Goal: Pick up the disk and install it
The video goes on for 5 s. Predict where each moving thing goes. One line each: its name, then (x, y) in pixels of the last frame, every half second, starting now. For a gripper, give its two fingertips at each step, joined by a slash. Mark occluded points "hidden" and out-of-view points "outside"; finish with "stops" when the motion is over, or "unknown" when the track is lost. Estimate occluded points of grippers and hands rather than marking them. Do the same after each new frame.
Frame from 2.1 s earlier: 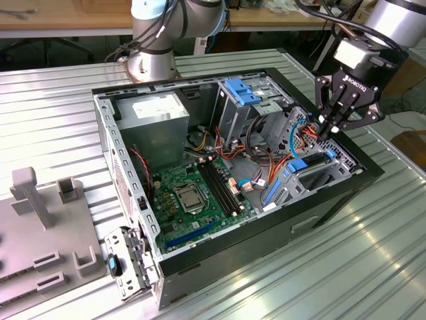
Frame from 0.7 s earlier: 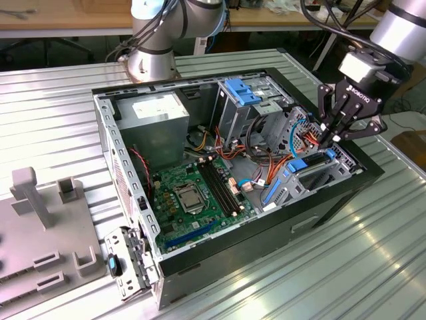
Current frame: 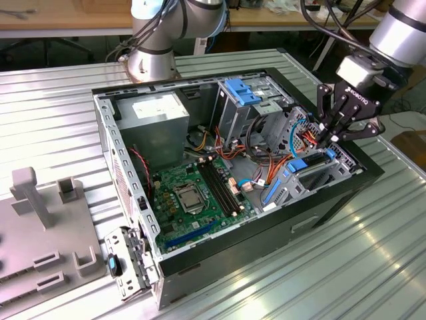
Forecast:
gripper: (321, 143)/(324, 145) (322, 143)/(324, 146) (321, 147)/(323, 150) (321, 148)/(323, 151) (320, 149)/(322, 152) stops

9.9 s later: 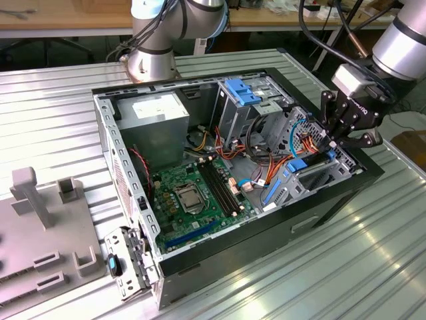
gripper: (323, 150)/(323, 150) (323, 150)/(323, 150) (324, 148)/(325, 148) (326, 144)/(327, 144) (324, 143)/(324, 143) (318, 136)/(318, 136) (323, 127)/(323, 127) (320, 123)/(320, 123) (318, 120)/(318, 121) (318, 120)/(319, 121) (314, 114)/(324, 123)

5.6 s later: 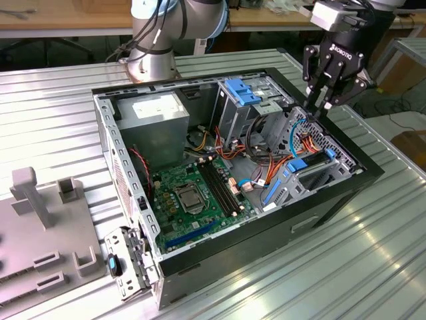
gripper: (310, 109)/(320, 117) (307, 108)/(316, 116) (303, 108)/(313, 116) (303, 109)/(313, 117) (306, 111)/(316, 119) (307, 112)/(317, 119) (306, 111)/(316, 119) (306, 112)/(315, 119) (311, 116)/(313, 117) (314, 119)/(314, 119) (314, 121)/(314, 121)

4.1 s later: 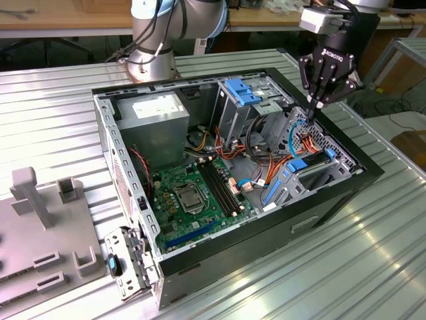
blue SATA data cable plug: (310, 121) (310, 124) (311, 127) (311, 130) (313, 132) (315, 134) (317, 136) (318, 138) (319, 140) stops
gripper: (312, 117)/(312, 117) (314, 119)/(314, 119) (314, 122)/(314, 122) (315, 125)/(315, 126) (317, 129)/(317, 129) (317, 131)/(318, 131) (320, 133)/(324, 135) (319, 134)/(326, 138) (319, 136)/(326, 140) stops

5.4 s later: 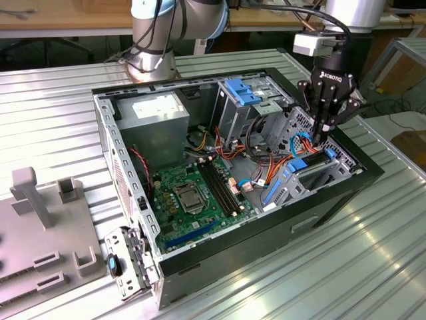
blue SATA data cable plug: (314, 143) (311, 142) (311, 144) (314, 146) (315, 147) (313, 150) (312, 152) stops
gripper: (318, 139)/(320, 141) (312, 138)/(314, 140) (315, 142)/(317, 144) (316, 144)/(319, 146) (317, 145)/(319, 147) (316, 147)/(318, 149) (315, 148)/(317, 150) stops

